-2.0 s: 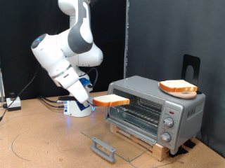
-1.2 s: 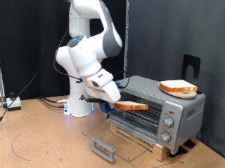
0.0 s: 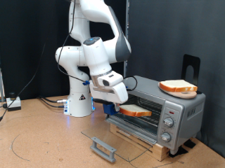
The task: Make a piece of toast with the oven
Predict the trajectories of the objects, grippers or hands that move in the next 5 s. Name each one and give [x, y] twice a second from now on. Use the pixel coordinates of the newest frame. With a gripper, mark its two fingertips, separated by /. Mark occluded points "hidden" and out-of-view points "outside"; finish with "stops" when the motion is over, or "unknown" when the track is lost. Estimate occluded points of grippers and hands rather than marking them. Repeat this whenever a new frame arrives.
slice of bread: [135, 111] [139, 107] [142, 103] [135, 107] [134, 108] [134, 108] [134, 108] [135, 108] [141, 107] stops
black spatula with blue grip block: [112, 107] [116, 103] [120, 99] [107, 103] [96, 106] [96, 105] [97, 105] [100, 105] [107, 104] [106, 104] [97, 102]
gripper: [116, 110]/[109, 109] [121, 105]/[113, 104] [124, 101]/[117, 100] [110, 105]/[104, 102] [99, 110]/[93, 106] [100, 107]/[94, 104] [99, 108]/[93, 104] [102, 108]/[96, 104] [110, 107]/[104, 103] [109, 107]/[104, 104] [98, 104]/[94, 101]

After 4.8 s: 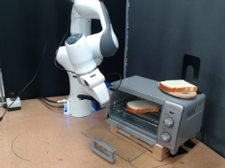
black spatula with blue grip block: [99, 103] [94, 99] [104, 84] [112, 73] [121, 65] [130, 61] [132, 68] [133, 75] [133, 79] stops
gripper: [102, 106]/[97, 103] [95, 101]/[92, 98] [107, 85]/[102, 84] [115, 74]/[109, 74] [125, 65]/[118, 66] [135, 62]/[128, 62] [138, 71]/[132, 70] [137, 76]/[130, 75] [141, 79]/[130, 76] [142, 72]/[131, 71] [139, 68]/[129, 68]

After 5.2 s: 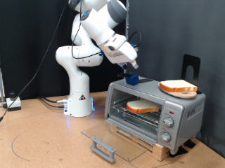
gripper: [135, 68]/[126, 68] [120, 74]/[114, 73] [111, 76]/[106, 74] [96, 87]/[103, 80] [94, 91]/[101, 81] [82, 96]/[94, 82] [81, 98]/[94, 83] [75, 106]/[87, 91] [74, 110]/[86, 94] [77, 120]/[88, 104] [78, 123]/[88, 106]

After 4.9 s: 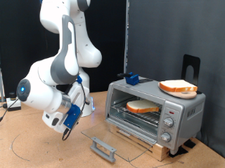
glass oven door with handle: [117, 140] [117, 140] [117, 140] [117, 140] [117, 140] [117, 139] [118, 134] [119, 127] [123, 120] [130, 113] [134, 111]
gripper: [77, 121]/[87, 105] [79, 132]/[88, 115] [74, 138]/[84, 121] [68, 143]/[79, 126] [75, 141]/[85, 125] [85, 137]/[93, 121] [87, 123]/[93, 106] [93, 113]/[98, 95] [97, 104]/[101, 86] [106, 95]/[109, 77] [111, 92]/[115, 75]

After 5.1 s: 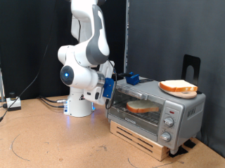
gripper: [111, 93]/[115, 76] [99, 97]/[107, 81] [102, 97]/[109, 80] [106, 104]/[113, 85] [106, 106]/[113, 87] [92, 102]/[99, 83] [96, 103]/[102, 84] [107, 106]/[113, 85] [118, 114]/[124, 93] [134, 125]/[139, 104] [140, 131]/[145, 110]

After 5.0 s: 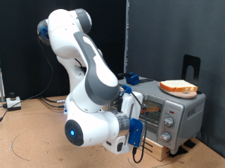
gripper: [140, 131]/[145, 110] [139, 140]/[142, 118] [144, 147]/[147, 127] [154, 150]/[156, 130] [161, 149]/[163, 129] [164, 147]/[166, 129] [164, 141]/[165, 135] [165, 139]/[165, 136] [165, 139]/[165, 136] [165, 139]/[165, 136] [167, 144]/[165, 132]

